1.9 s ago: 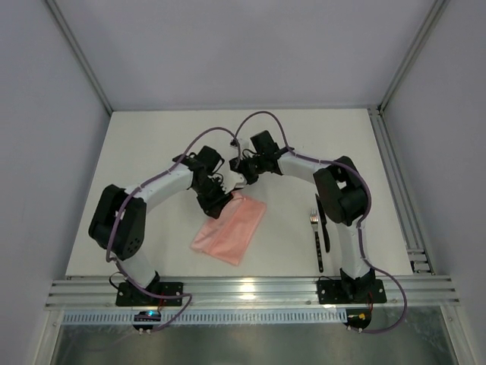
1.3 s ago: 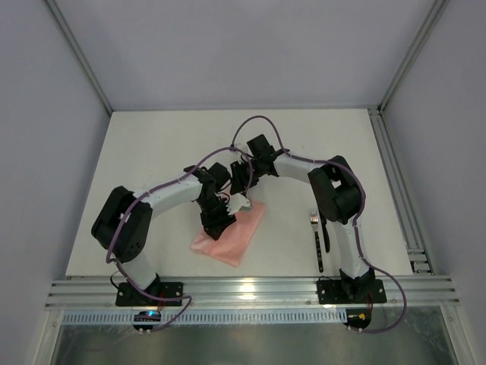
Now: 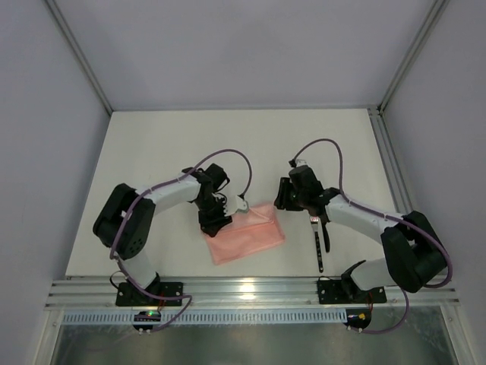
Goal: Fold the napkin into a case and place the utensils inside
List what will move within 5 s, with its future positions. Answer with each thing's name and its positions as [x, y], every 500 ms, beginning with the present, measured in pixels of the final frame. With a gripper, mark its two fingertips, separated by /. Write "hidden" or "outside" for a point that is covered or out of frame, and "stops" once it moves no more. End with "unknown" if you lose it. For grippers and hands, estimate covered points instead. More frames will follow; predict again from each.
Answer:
robot's left gripper: [213, 229]/[214, 236] [211, 235]/[211, 245] [219, 243]/[215, 258] [223, 250]/[215, 269] [232, 251]/[228, 261] [223, 248]/[223, 248] [214, 230]/[214, 230] [215, 214]/[215, 214] stops
robot's right gripper: [275, 203]/[283, 204] [226, 205]/[228, 204] [227, 225]/[227, 225] [229, 228]/[229, 228] [229, 227]/[229, 227] [228, 227]/[228, 227] [228, 227]/[228, 227] [228, 227]/[228, 227] [228, 224]/[228, 224] [233, 223]/[233, 223] [234, 227]/[234, 227]

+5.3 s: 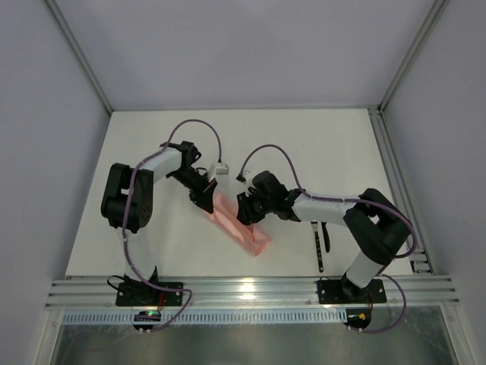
robot's left gripper: [213, 212]/[213, 212] [213, 212]/[213, 212] [214, 211]/[214, 211] [213, 209]/[215, 211] [208, 184]/[212, 188] [210, 182]/[216, 191] [205, 196]/[208, 218] [211, 202]/[211, 202] [213, 197]/[213, 197] stops
robot's right gripper: [237, 222]/[241, 219] [239, 220]/[248, 213] [241, 234]/[249, 227] [250, 233]/[250, 233] [246, 231]/[246, 231] [247, 231]/[247, 231] [247, 230]/[247, 230] [247, 230]/[247, 230] [245, 231]/[249, 228] [237, 200]/[244, 195] [234, 200]/[236, 199]

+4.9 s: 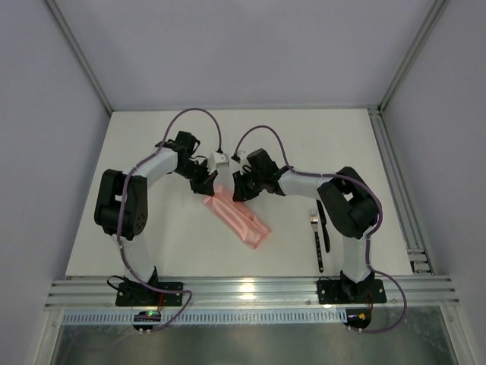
pink cloth napkin: [237, 217] [234, 216] [233, 217] [232, 218] [231, 219] [231, 219] [229, 217] [225, 216] [222, 217] stops
robot's left gripper: [214, 195]/[214, 195] [217, 189]/[217, 189] [217, 189]/[217, 189] [216, 196]/[216, 196] [217, 196]/[217, 196] [217, 196]/[217, 196] [216, 199]/[216, 199] [205, 198]/[206, 198] [198, 192]/[202, 196] [231, 199]/[228, 212] [238, 212]/[232, 225]
robot's right gripper: [234, 200]/[237, 198] [231, 203]/[231, 203] [232, 204]/[239, 200] [240, 206]/[250, 201] [235, 223]/[240, 221] [240, 236]/[244, 235] [243, 233]/[253, 231] [244, 225]/[245, 225] stops

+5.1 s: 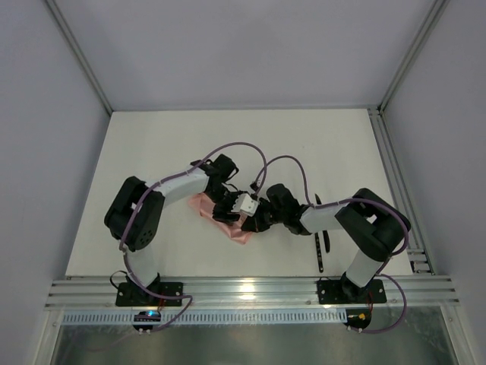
pink cloth napkin: [221, 217] [221, 217] [222, 216] [224, 215] [221, 213] [218, 211] [214, 210] [211, 212] stops
robot's left gripper: [238, 213]/[232, 225] [233, 218]/[233, 218] [233, 217]/[233, 217] [236, 214]/[236, 214] [232, 213]/[232, 213] [232, 211]/[232, 211] [229, 210]/[229, 210] [223, 211]/[223, 211] [231, 201]/[227, 213] [237, 203]/[230, 214] [237, 210]/[231, 218]
robot's right gripper: [242, 228]/[242, 227] [244, 226]/[244, 226] [247, 222]/[251, 221] [254, 218]/[259, 217] [243, 217]/[248, 215] [244, 223]/[250, 220] [238, 217]/[247, 214] [237, 213]/[237, 213] [238, 216]/[238, 216] stops

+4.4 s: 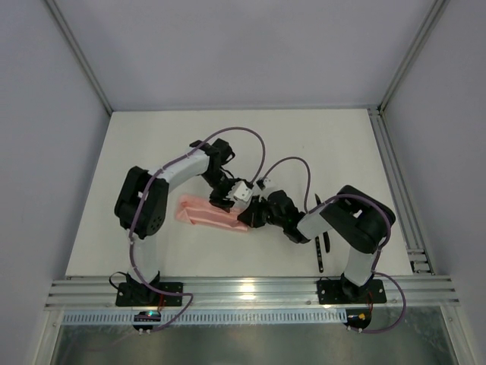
robot's left gripper: [237, 201]/[230, 213] [237, 209]/[231, 218] [236, 210]/[229, 219] [236, 208]/[232, 214] [236, 208]/[231, 214] [233, 213]/[230, 216] [231, 216]/[231, 216] [230, 214]/[230, 214] [230, 214]/[230, 214] [228, 212]/[228, 212] [227, 210]/[227, 210]
robot's right gripper: [238, 217]/[238, 217] [239, 217]/[239, 217] [240, 217]/[240, 217] [240, 217]/[240, 217] [239, 217]/[239, 217] [239, 218]/[239, 218] [239, 218]/[239, 218] [236, 214]/[236, 214] [234, 215]/[234, 215] [227, 220]/[227, 220] [230, 222]/[230, 222]

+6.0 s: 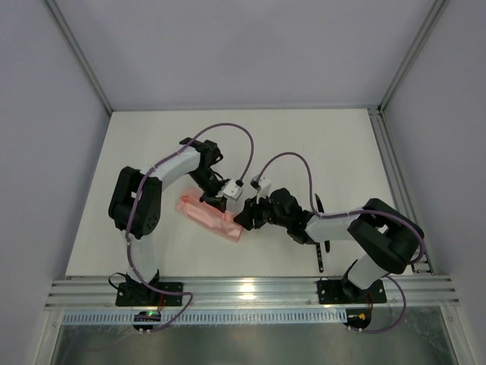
robot's right gripper: [234, 219]/[241, 214] [234, 229]/[241, 222] [236, 232]/[236, 232] [235, 221]/[235, 221] [230, 221]/[234, 220] [236, 212]/[243, 209] [226, 243]/[233, 234] [226, 231]/[235, 222] [225, 224]/[234, 215] [223, 221]/[232, 212] [227, 218]/[236, 209]

